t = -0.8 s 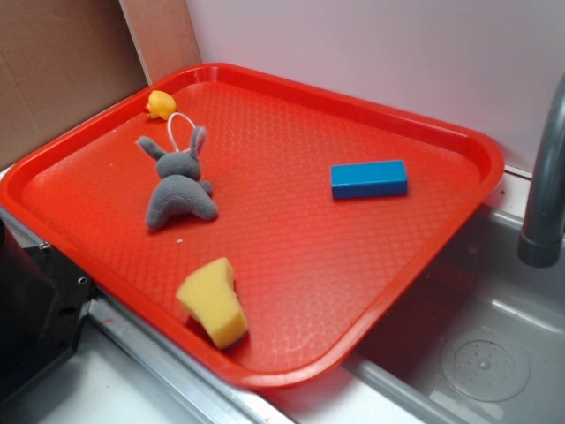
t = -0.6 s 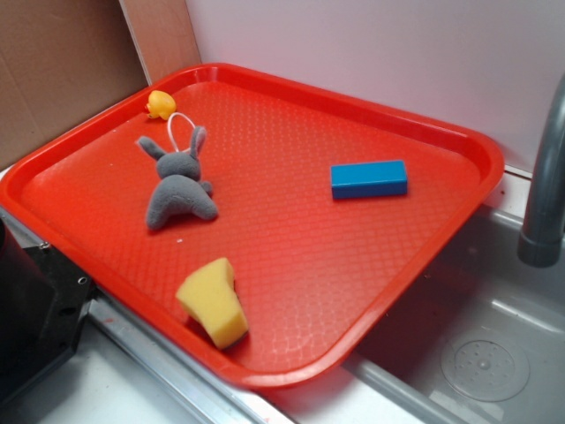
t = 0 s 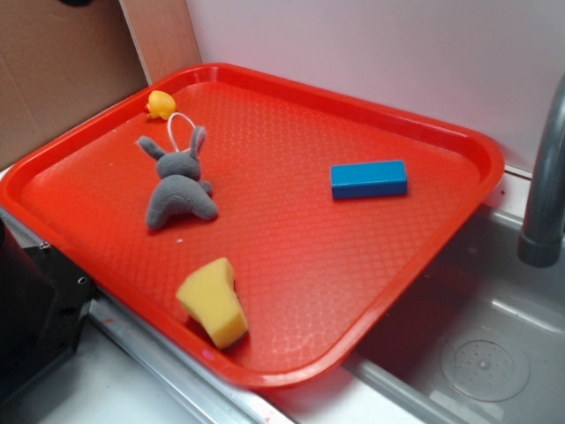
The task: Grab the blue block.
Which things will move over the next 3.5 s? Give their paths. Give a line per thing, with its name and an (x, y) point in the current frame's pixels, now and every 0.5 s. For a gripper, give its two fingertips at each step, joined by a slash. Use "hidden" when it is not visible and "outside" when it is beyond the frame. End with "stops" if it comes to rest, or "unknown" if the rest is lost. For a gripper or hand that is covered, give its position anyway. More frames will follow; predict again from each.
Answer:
blue rectangular block: (368, 179) (368, 179) (368, 179) (368, 179) (371, 181) (367, 185) (291, 110) (218, 34)
robot's right gripper: outside (182, 23)/(208, 43) (288, 83)/(307, 114) (340, 134)/(354, 169) (358, 171)/(368, 211) (357, 184)/(369, 214) (295, 120)/(320, 145) (163, 23)/(197, 33)

